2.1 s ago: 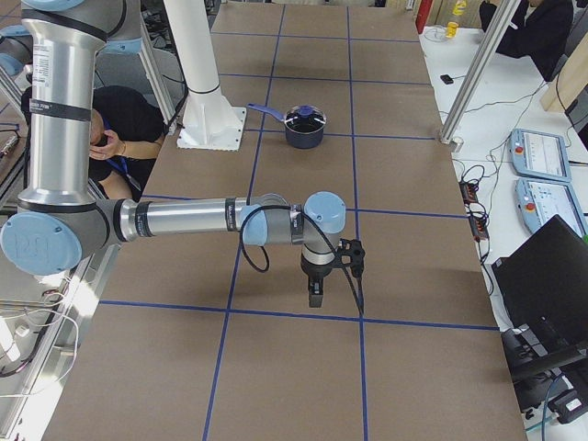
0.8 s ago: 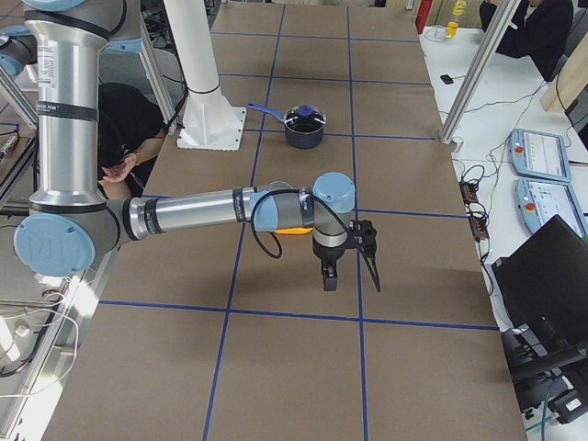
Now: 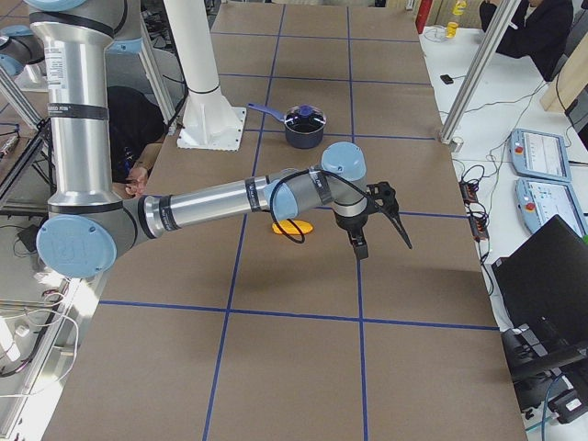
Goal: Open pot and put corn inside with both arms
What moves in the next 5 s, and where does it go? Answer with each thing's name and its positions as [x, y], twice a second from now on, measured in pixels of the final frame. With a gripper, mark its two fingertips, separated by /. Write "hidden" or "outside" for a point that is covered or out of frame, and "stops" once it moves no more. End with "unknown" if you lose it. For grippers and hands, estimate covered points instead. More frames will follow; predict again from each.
glass lid with blue knob: [305, 117] [305, 117] [305, 117] [305, 117] [305, 117] [305, 117] [305, 117] [307, 110] [313, 85] [319, 61] [321, 52]
robot's left gripper: outside [351, 21]/[346, 26] [343, 53]/[341, 61] [325, 82]/[326, 93] [312, 100]/[313, 113] [306, 105]/[306, 118] [304, 106]/[304, 119] [304, 108]/[304, 117] [302, 88]/[300, 96] [319, 49]/[314, 57] [321, 37]/[313, 42]
robot's right gripper: [350, 229]/[360, 257] [351, 218]/[358, 245] [349, 216]/[357, 243] [349, 217]/[357, 243] stops

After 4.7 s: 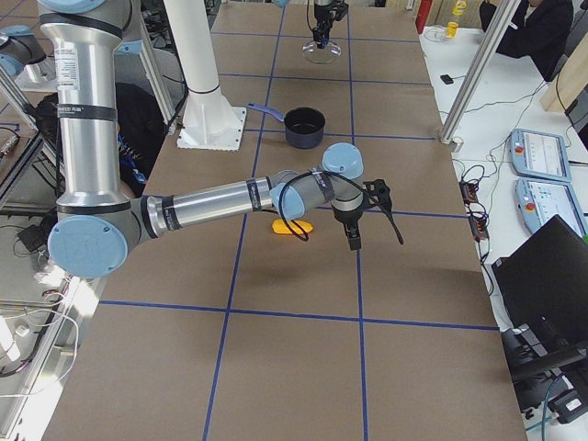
yellow corn cob: [292, 227] [292, 227] [292, 227] [292, 227] [292, 227] [292, 227] [292, 227] [292, 227] [292, 227] [295, 221] [298, 215]
robot's left gripper: [323, 40]/[316, 47] [319, 40]/[311, 44] [318, 46]/[311, 50] [318, 47]/[311, 52] [323, 43]/[313, 49] [336, 16]/[329, 23] outside/[327, 3] outside outside/[322, 1] stops
robot's right gripper: [347, 220]/[354, 246] [346, 220]/[354, 247] [346, 221]/[353, 247] [346, 221]/[353, 248] [345, 221]/[353, 248] [345, 221]/[352, 247] [343, 204]/[348, 230] [323, 191]/[324, 215] [300, 206]/[299, 227] [292, 222]/[293, 241] [293, 227]/[293, 236]

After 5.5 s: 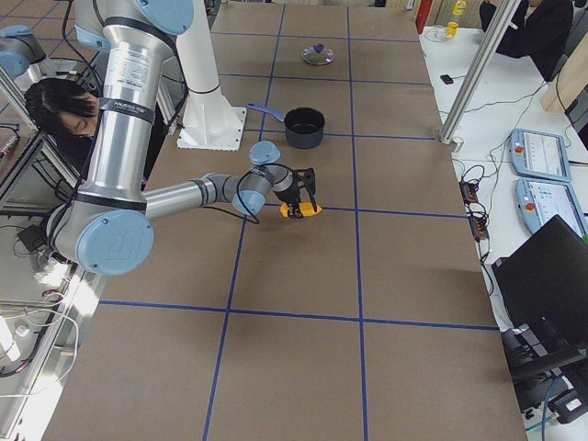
yellow corn cob: [300, 209] [324, 168] [325, 149] [315, 141] [305, 133] hidden hidden hidden hidden [303, 133] [303, 133]
robot's left gripper: outside/[319, 1] outside/[317, 1] [316, 5]/[313, 12] [314, 6]/[311, 13] [313, 6]/[310, 13] [311, 5]/[309, 12] [308, 3]/[305, 10] outside/[311, 8] outside/[315, 3] outside outside
robot's right gripper: [300, 209]/[301, 218] [328, 170]/[328, 179] [326, 130]/[324, 138] [305, 116]/[303, 123] [304, 110]/[301, 125] [325, 108]/[323, 124] [364, 137]/[366, 155] [373, 195]/[381, 218] [345, 255]/[353, 285] [312, 288]/[314, 322] [311, 286]/[314, 320]

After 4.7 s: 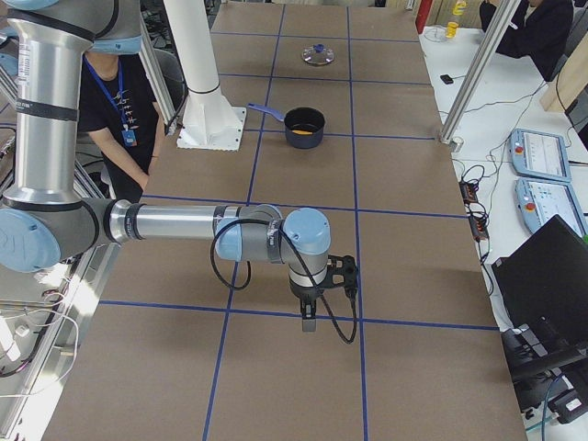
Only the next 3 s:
robot's right gripper: [307, 291]/[309, 325] [315, 284]/[318, 317] stops

